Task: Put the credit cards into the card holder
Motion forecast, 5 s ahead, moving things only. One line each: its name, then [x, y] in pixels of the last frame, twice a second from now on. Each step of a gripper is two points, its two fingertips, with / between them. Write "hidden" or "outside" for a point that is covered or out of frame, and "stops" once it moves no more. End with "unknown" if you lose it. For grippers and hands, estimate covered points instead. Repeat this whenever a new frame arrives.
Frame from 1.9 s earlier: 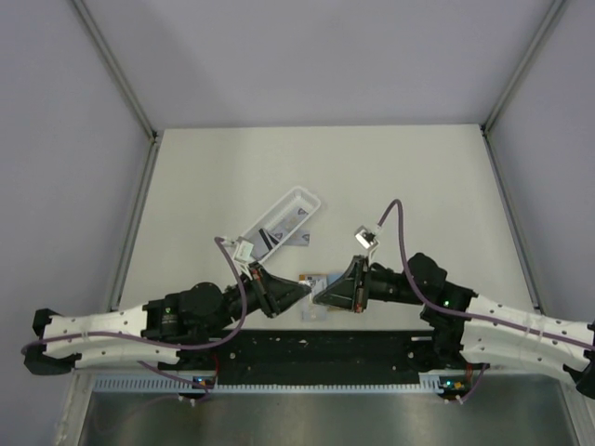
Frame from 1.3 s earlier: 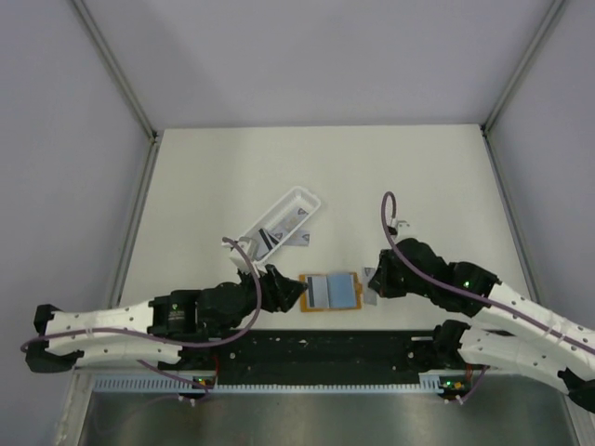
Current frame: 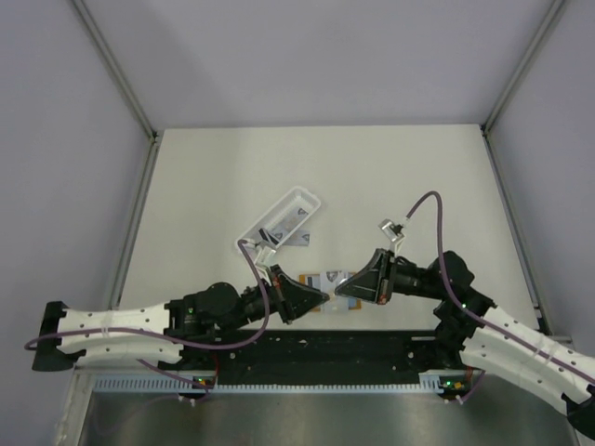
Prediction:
silver credit card: [337, 291] [340, 282] [355, 272] [359, 279] [360, 282] [361, 286] [361, 287] [361, 287] [361, 286] [363, 285] [355, 281]
robot's left gripper: [327, 295]/[327, 295] [325, 287]/[327, 289] [293, 274]/[307, 281] [300, 267]/[305, 268] [317, 277]/[318, 277] [326, 283]/[326, 283] [347, 282]/[347, 282] [352, 290]/[352, 290] [341, 289]/[341, 289] [335, 293]/[335, 293] [335, 293]/[335, 293]
robot's right gripper: [336, 288]/[336, 288] [337, 279]/[337, 279] [359, 266]/[359, 266] [358, 275]/[358, 275] [353, 277]/[353, 277] [360, 282]/[360, 282] [361, 282]/[361, 282] [361, 282]/[361, 282] [361, 282]/[361, 282] [363, 281]/[363, 281] [354, 280]/[354, 280]

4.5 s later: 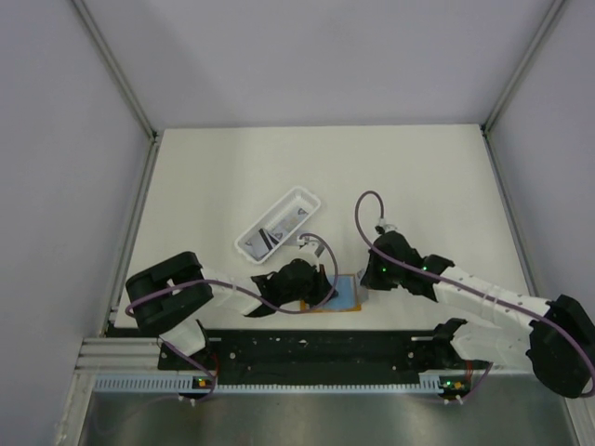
silver credit card: [363, 285] [355, 281] [348, 294] [347, 294] [346, 293] [346, 293] [346, 293] [342, 294] stops
robot's left gripper: [335, 293]/[335, 293] [335, 293]/[335, 293] [335, 293]/[335, 293] [334, 294]/[334, 294] [334, 294]/[334, 294] [326, 292]/[326, 292] [305, 298]/[305, 298] [307, 297]/[307, 297] [302, 297]/[302, 297] [298, 287]/[298, 287] [302, 291]/[302, 291]
robot's right gripper: [363, 282]/[363, 282] [354, 279]/[354, 279] [350, 292]/[350, 292] [355, 292]/[355, 292] [351, 291]/[351, 291] [349, 291]/[349, 291] [349, 287]/[349, 287] [343, 289]/[343, 289] [336, 294]/[336, 294] [337, 292]/[337, 292] [338, 290]/[338, 290]

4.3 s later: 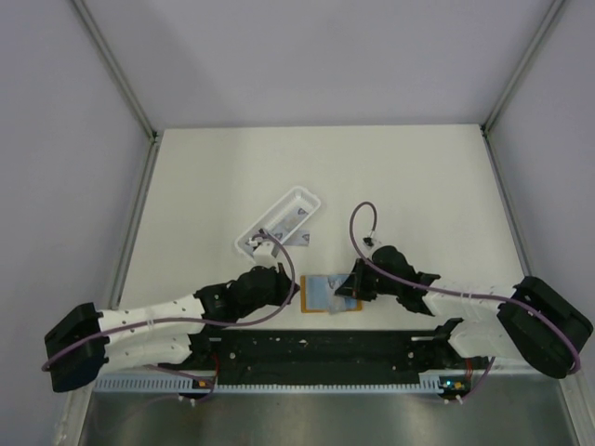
silver credit card: [337, 295] [338, 294] [339, 293] [340, 292] [339, 292] [337, 292] [336, 292] [335, 292] [330, 292] [326, 293] [322, 294]
robot's right gripper: [336, 292]/[336, 292] [337, 292]/[337, 292] [340, 286]/[340, 286] [341, 286]/[341, 286] [339, 288]/[339, 288] [337, 288]/[337, 288] [336, 287]/[336, 287] [335, 287]/[335, 287] [327, 289]/[332, 290] [317, 288]/[325, 290] [312, 286]/[321, 288]

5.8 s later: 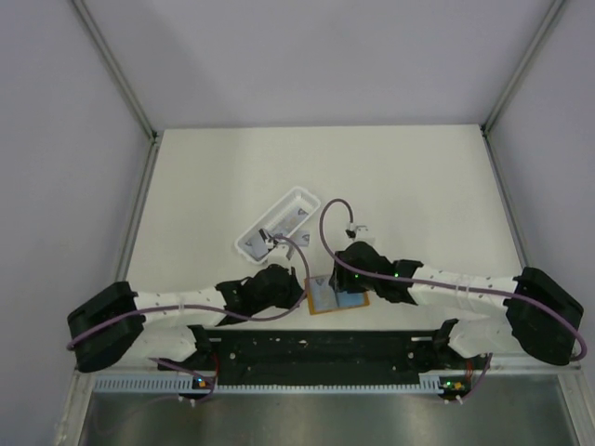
silver credit card: [294, 238] [294, 238] [294, 238] [294, 238] [294, 243] [292, 258] [287, 278] [283, 292] [282, 298] [281, 306] [281, 316]
white plastic tray with cards: [278, 224] [278, 224] [274, 221] [269, 216] stops
robot's left gripper: [305, 293]/[305, 293] [283, 273]/[283, 273] [279, 270]/[279, 270] [267, 251]/[267, 251] [275, 249]/[275, 249] [276, 248]/[276, 248] [270, 259]/[270, 259] [267, 269]/[267, 269] [272, 282]/[272, 282] [272, 291]/[272, 291] [275, 297]/[275, 297]
robot's right gripper: [332, 281]/[345, 280] [306, 245]/[316, 242] [305, 228]/[314, 226] [299, 224]/[303, 222] [294, 233]/[296, 233] [294, 247]/[296, 247] [291, 269]/[292, 268] [290, 286]/[292, 285] [291, 291]/[293, 291] [292, 306]/[294, 305] [292, 316]/[294, 315]

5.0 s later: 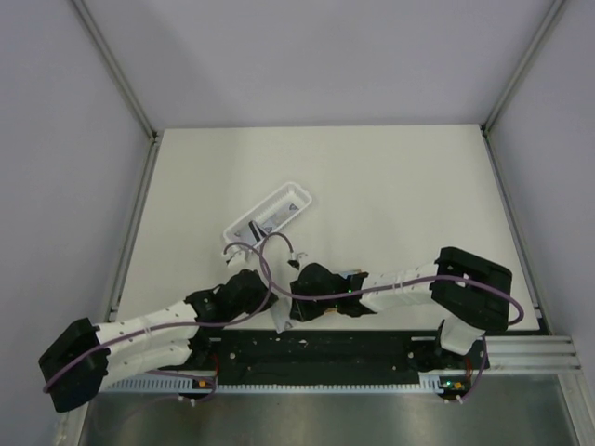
silver credit card: [281, 316] [283, 317] [284, 318] [284, 321] [283, 321] [282, 321] [294, 298] [306, 287] [304, 292] [310, 298] [314, 301]
robot's left gripper: [275, 297]/[275, 297] [276, 299]/[276, 299] [280, 300]/[280, 300] [280, 301]/[280, 301] [279, 303]/[279, 303] [276, 305]/[276, 305] [265, 290]/[280, 286] [286, 280]/[296, 282] [298, 281]/[298, 281] [306, 287]/[306, 287] [309, 290]/[309, 290]
robot's right gripper: [292, 316]/[294, 315] [301, 326]/[309, 323] [304, 326]/[313, 325] [299, 331]/[307, 330] [292, 333]/[300, 333] [289, 332]/[289, 332] [302, 306]/[302, 306] [315, 298]/[315, 298] stops

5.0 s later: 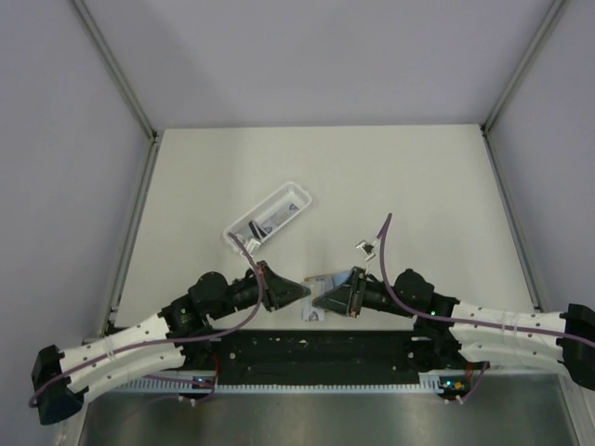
silver credit card: [313, 301] [318, 298] [346, 285] [335, 298] [327, 298] [328, 293] [333, 286] [343, 277] [365, 287] stops
robot's left gripper: [309, 290]/[309, 290] [304, 287]/[310, 290] [302, 287]/[312, 290] [312, 283]/[318, 289] [317, 289]/[320, 293] [320, 288]/[320, 288] [319, 284]/[319, 284] [311, 279]/[319, 284] [309, 291]/[312, 291] [325, 284]/[325, 284] [340, 282]/[340, 282]
robot's right gripper: [315, 301]/[315, 300] [319, 298]/[319, 298] [346, 285]/[346, 285] [336, 296]/[336, 296] [329, 298]/[329, 298] [329, 292]/[329, 291] [330, 286]/[330, 286] [336, 279]/[336, 279] [362, 285]/[362, 285] [367, 283]/[367, 283] [369, 282]/[369, 282]

